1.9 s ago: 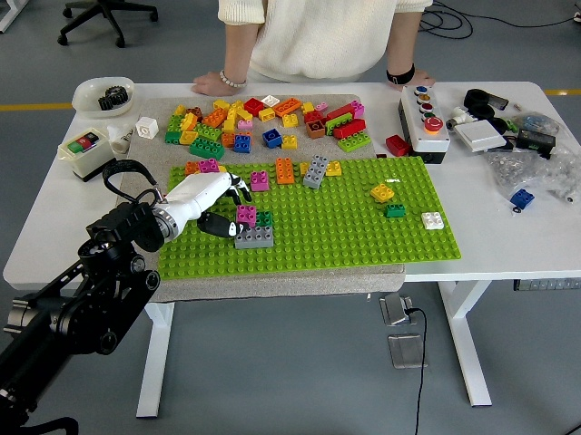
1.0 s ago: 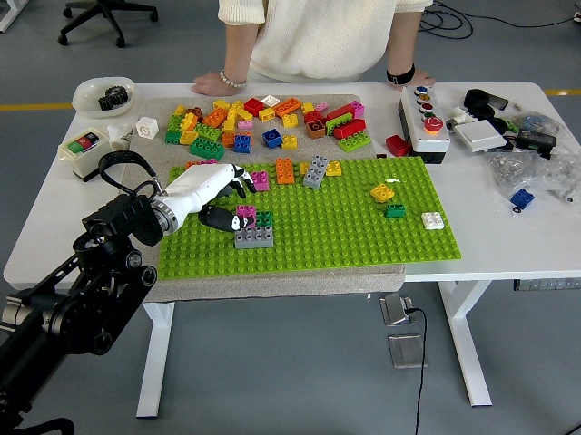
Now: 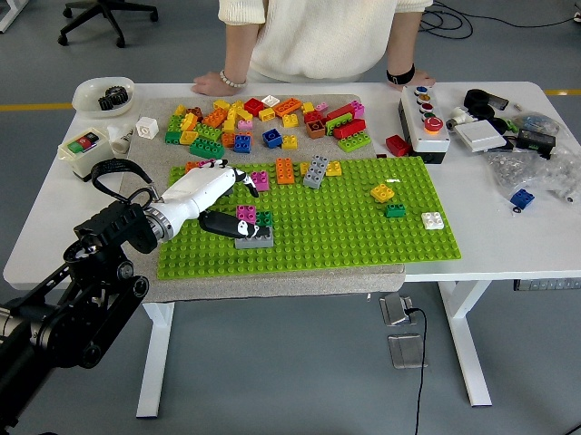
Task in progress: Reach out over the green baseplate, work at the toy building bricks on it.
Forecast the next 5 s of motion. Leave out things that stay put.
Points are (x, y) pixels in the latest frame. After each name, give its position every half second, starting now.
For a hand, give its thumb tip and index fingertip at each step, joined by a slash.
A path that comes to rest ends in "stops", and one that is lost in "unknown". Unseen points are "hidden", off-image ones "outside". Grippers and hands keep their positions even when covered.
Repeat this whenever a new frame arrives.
white and black robot hand: (268, 231)/(257, 197) (263, 237)/(253, 202) (260, 243)/(249, 208) (259, 247)/(247, 214) (259, 247)/(247, 216) (259, 248)/(248, 217) (261, 248)/(250, 217) (260, 244)/(248, 213) (260, 241)/(247, 208) (259, 231)/(247, 196) (247, 223)/(243, 191)

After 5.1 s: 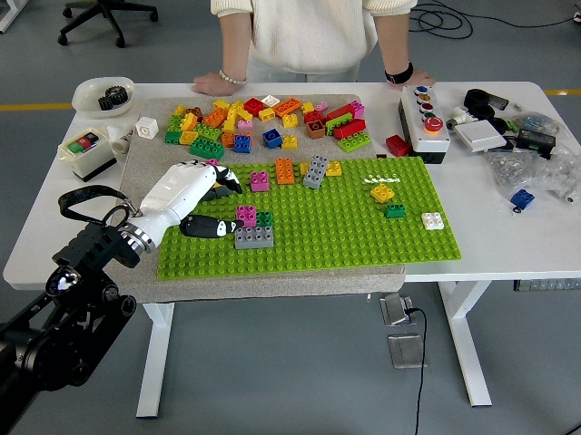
human hand on the left: (194, 82)/(192, 89) (194, 83)/(192, 88) (198, 87)/(196, 84) (198, 87)/(197, 84) (197, 88)/(195, 84) (153, 87)/(152, 82) stops
human hand on the right: (433, 82)/(428, 75) (433, 82)/(428, 75) (436, 82)/(431, 77) (436, 82)/(431, 77) (436, 82)/(431, 77) (436, 82)/(431, 77) (436, 82)/(431, 77) (436, 82)/(431, 77) (436, 82)/(431, 77) (264, 134)/(253, 160) (245, 166)/(237, 194)

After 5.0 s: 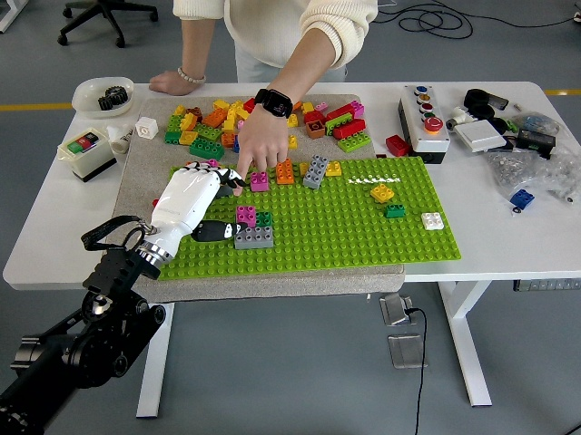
white and black robot hand: (247, 226)/(245, 185) (245, 229)/(244, 189) (244, 225)/(241, 185) (244, 224)/(241, 185) (246, 224)/(243, 184) (255, 233)/(251, 194) (269, 245)/(254, 210) (263, 241)/(248, 207) (261, 240)/(245, 207) (263, 243)/(247, 210) (265, 246)/(249, 213)
human hand on the right: (245, 166)/(237, 194) (411, 65)/(437, 62) (428, 82)/(425, 78) (428, 82)/(420, 75) stops

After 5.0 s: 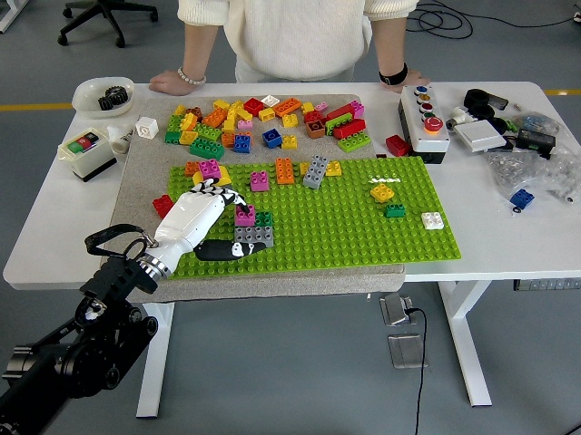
white and black robot hand: (265, 246)/(249, 213) (263, 247)/(247, 214) (261, 247)/(245, 214) (264, 247)/(247, 214) (265, 241)/(248, 207) (264, 235)/(247, 199) (261, 229)/(244, 194) (260, 227)/(242, 192) (262, 232)/(244, 197) (262, 239)/(246, 204) (261, 243)/(245, 209)
human hand on the right: (428, 82)/(420, 75) (428, 82)/(420, 75) (428, 82)/(420, 75) (428, 82)/(420, 75) (428, 82)/(420, 75) (308, 101)/(308, 114) (269, 100)/(274, 118) (247, 102)/(256, 122) (249, 105)/(260, 126) (248, 107)/(258, 127) (242, 119)/(251, 143)

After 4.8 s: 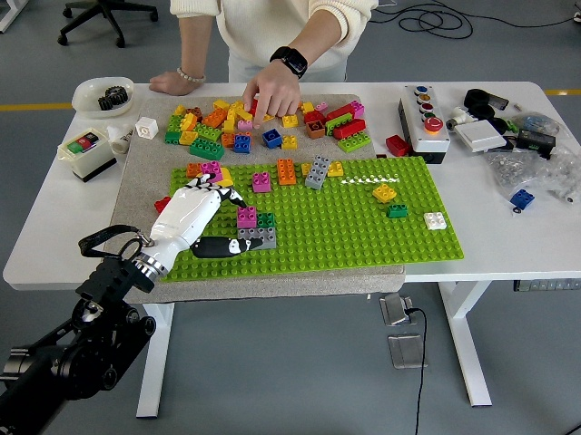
human hand on the right: (246, 110)/(255, 128) (235, 134)/(246, 165) (230, 132)/(246, 166) (229, 131)/(244, 165) (228, 134)/(242, 165) (231, 144)/(245, 167) (233, 146)/(246, 167) (234, 144)/(246, 166) (234, 143)/(246, 166) (247, 155)/(254, 175) (263, 168)/(264, 184)

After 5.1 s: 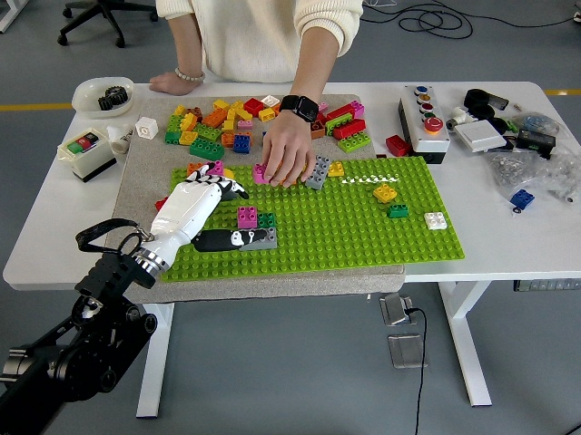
magenta square brick: (262, 174) (271, 206) (265, 212) (259, 213) (257, 197) (279, 203) (291, 232) (292, 239) stops
white and black robot hand: (266, 234)/(248, 198) (269, 221)/(249, 183) (271, 222)/(253, 183) (272, 224)/(257, 183) (274, 228)/(261, 187) (283, 231)/(279, 188) (287, 224)/(288, 180) (282, 233)/(288, 187) (288, 245)/(300, 199) (293, 250)/(307, 206) (287, 254)/(301, 212)
human hand on the right: (263, 164)/(266, 179) (271, 194)/(275, 213) (264, 201)/(268, 220) (257, 202)/(262, 221) (261, 183)/(265, 202) (282, 189)/(288, 208) (294, 220)/(297, 241) (311, 201)/(332, 218) (306, 155)/(341, 187) (345, 109)/(372, 130) (380, 83)/(395, 88)

